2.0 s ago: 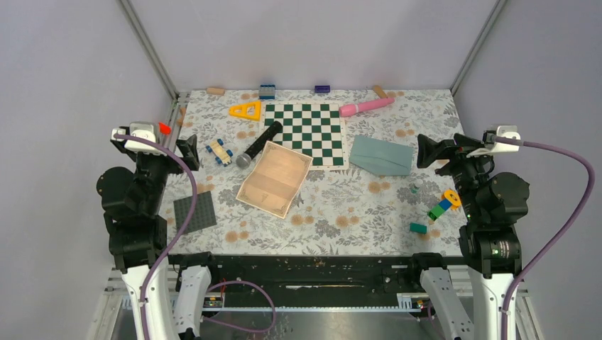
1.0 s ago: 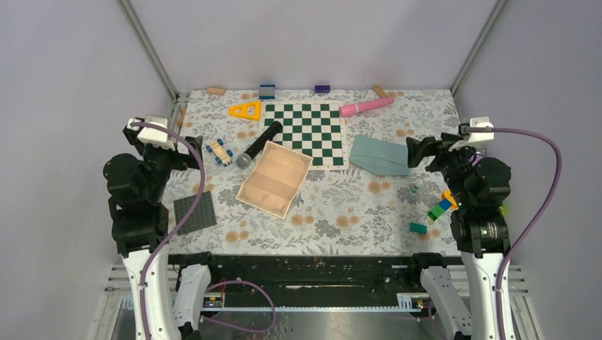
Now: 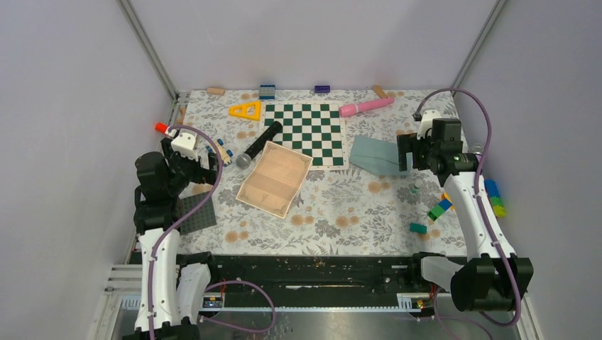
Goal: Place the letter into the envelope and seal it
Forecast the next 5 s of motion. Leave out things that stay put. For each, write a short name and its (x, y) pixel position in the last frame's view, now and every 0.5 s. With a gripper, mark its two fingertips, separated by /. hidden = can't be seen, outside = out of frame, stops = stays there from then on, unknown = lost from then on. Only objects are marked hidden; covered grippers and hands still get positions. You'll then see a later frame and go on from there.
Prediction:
robot's left gripper: (194, 151)/(222, 160) (196, 151)/(224, 161) (197, 151)/(225, 161) (198, 151)/(226, 162) (198, 151)/(226, 162) (199, 152)/(227, 163) (203, 154)/(230, 165) (207, 155)/(233, 167) (210, 159)/(234, 170) stops
robot's right gripper: (401, 161)/(429, 156) (399, 154)/(425, 145) (383, 159)/(401, 141) (379, 169)/(394, 148) (381, 172)/(395, 152) (373, 172)/(389, 153) (333, 138)/(351, 124) (309, 148)/(324, 143) (302, 154)/(316, 153) (298, 162)/(309, 162) (301, 163)/(303, 163)

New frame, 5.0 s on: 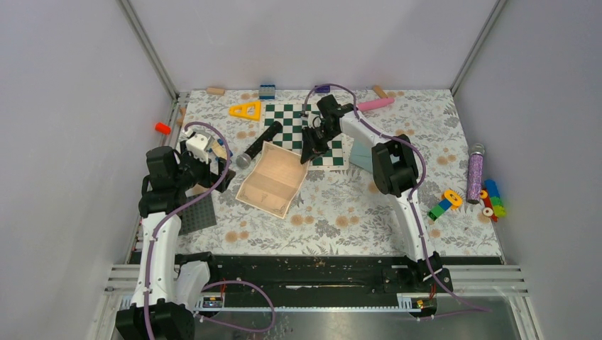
tan and cream paper letter: (273, 179) (284, 159) (295, 139) (310, 142) (318, 174) (319, 186) (322, 172) (324, 166) (325, 166) (324, 162) (319, 160)
robot's left gripper: (211, 160)/(235, 172) (211, 160)/(235, 172) (212, 160)/(236, 172) (215, 145)/(239, 160) (261, 133)/(275, 156) (276, 147)/(282, 171) (285, 156)/(288, 182) (291, 159)/(295, 183) (294, 163)/(297, 185) (296, 170)/(297, 175) (296, 168)/(297, 168)
robot's right gripper: (301, 163)/(303, 163) (305, 159)/(305, 159) (311, 137)/(311, 137) (341, 145)/(341, 145) (359, 174)/(359, 174) (361, 168)/(361, 168) (366, 154)/(366, 154) stops

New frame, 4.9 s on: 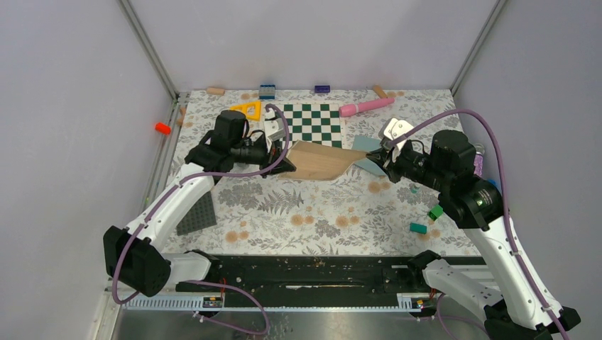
tan and cream paper letter: (319, 161) (319, 159) (318, 182) (317, 199) (316, 212) (315, 217) (316, 220) (316, 218) (315, 215) (315, 212) (316, 210)
robot's left gripper: (296, 168)/(297, 168) (296, 166)/(296, 167) (296, 178)/(296, 178) (298, 196)/(297, 197) (292, 203)/(292, 203) (292, 208)/(291, 209) (292, 209)/(292, 210) (292, 209)/(292, 209) (292, 209)/(292, 210) (280, 179)/(282, 204) (270, 157)/(275, 188)
robot's right gripper: (367, 154)/(367, 154) (358, 168)/(369, 148) (344, 174)/(355, 149) (337, 194)/(342, 165) (330, 198)/(331, 173) (326, 204)/(324, 184) (325, 211)/(322, 198) (326, 217)/(325, 211) (325, 216)/(325, 216) (327, 213)/(327, 213) (328, 211)/(328, 211)

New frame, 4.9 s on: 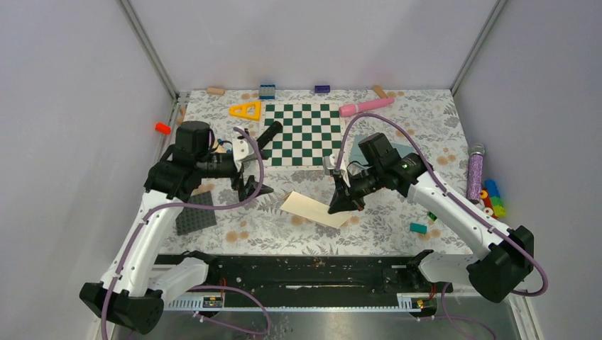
robot's left gripper: (269, 158)/(274, 189) (293, 174)/(292, 203) (297, 189)/(297, 197) (298, 194)/(298, 194) (303, 198)/(303, 199) (303, 195)/(302, 201) (304, 187)/(302, 210) (305, 193)/(305, 203) (306, 199)/(306, 199) stops
robot's right gripper: (328, 211)/(328, 211) (328, 210)/(328, 210) (327, 208)/(327, 208) (323, 213)/(322, 191) (318, 205)/(318, 198) (318, 202)/(318, 202) (318, 203)/(318, 203) (317, 206)/(317, 206) (317, 206)/(317, 206) (315, 212)/(315, 203) (314, 207)/(314, 207)

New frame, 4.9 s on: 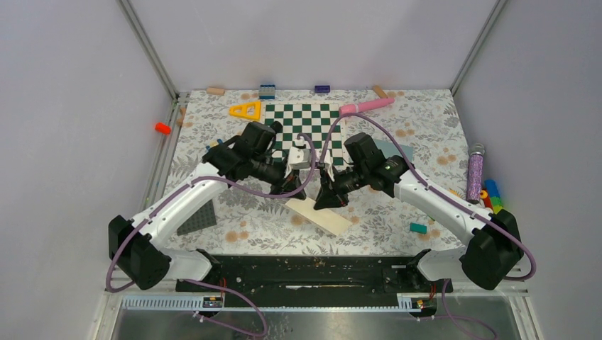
tan and cream paper letter: (318, 215) (313, 208) (315, 209) (317, 210) (318, 211) (319, 211) (317, 208) (311, 204) (304, 199) (298, 194) (290, 191)
robot's left gripper: (306, 197)/(306, 197) (297, 190)/(297, 190) (289, 189)/(289, 189) (290, 171)/(290, 196) (308, 181)/(308, 197) (311, 188)/(311, 202) (312, 196)/(312, 196) (305, 195)/(305, 195) (294, 188)/(294, 188) (288, 186)/(288, 186) (279, 185)/(279, 185)
robot's right gripper: (314, 207)/(314, 207) (312, 205)/(312, 205) (311, 202)/(311, 202) (316, 208)/(316, 208) (316, 208)/(316, 208) (317, 207)/(317, 207) (317, 205)/(317, 205) (320, 199)/(320, 199) (322, 198)/(322, 198) (322, 194)/(322, 194) (327, 190)/(327, 189)

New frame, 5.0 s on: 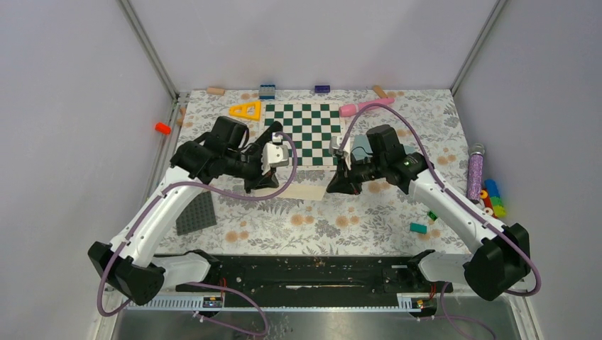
tan and cream paper letter: (290, 191) (292, 193) (298, 203) (300, 203) (301, 204) (301, 204) (302, 204) (303, 202) (304, 197) (306, 193) (307, 189)
robot's left gripper: (279, 185)/(279, 186) (281, 187)/(281, 187) (288, 194)/(288, 195) (289, 193)/(289, 195) (304, 183)/(303, 206) (312, 194)/(312, 197) (311, 192)/(311, 202) (309, 195)/(309, 202) (301, 192)/(301, 195) (278, 182)/(278, 187) (266, 167)/(269, 191)
robot's right gripper: (327, 190)/(327, 189) (327, 202)/(326, 184) (321, 205)/(320, 194) (322, 205)/(322, 205) (322, 206)/(322, 206) (323, 205)/(323, 205) (323, 204)/(323, 204) (326, 201)/(326, 201) (326, 200)/(326, 200) (326, 199)/(326, 199) (331, 190)/(331, 190)

